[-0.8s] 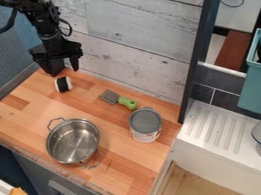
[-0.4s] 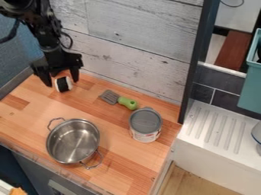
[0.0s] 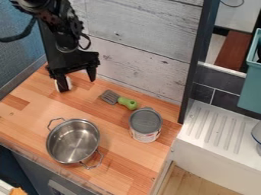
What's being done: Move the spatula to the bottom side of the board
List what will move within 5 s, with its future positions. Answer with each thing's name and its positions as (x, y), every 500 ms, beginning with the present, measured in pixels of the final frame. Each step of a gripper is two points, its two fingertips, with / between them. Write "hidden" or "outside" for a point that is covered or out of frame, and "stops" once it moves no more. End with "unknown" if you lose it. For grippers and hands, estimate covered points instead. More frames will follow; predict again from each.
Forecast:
green-handled spatula: (119, 100) (119, 100) (119, 100) (119, 100) (119, 100) (119, 100) (120, 99) (122, 81) (130, 96) (135, 131) (129, 158)
black robot gripper: (65, 90)/(93, 81) (85, 94)/(109, 82) (104, 98)/(125, 84) (120, 102)/(137, 87) (120, 108)/(136, 94) (124, 109)/(132, 99) (125, 110)/(131, 100) (127, 93)/(134, 83) (130, 111)/(143, 101) (130, 148)/(148, 141) (123, 175)/(140, 172)

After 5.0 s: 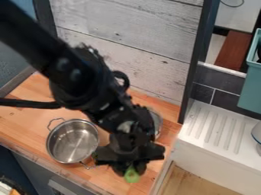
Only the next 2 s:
green-handled spatula: (129, 158) (126, 166) (126, 168) stops
black robot gripper: (123, 175)/(140, 172) (120, 182)/(137, 180) (119, 184)/(136, 183) (116, 172)/(141, 170) (113, 160)/(147, 158)

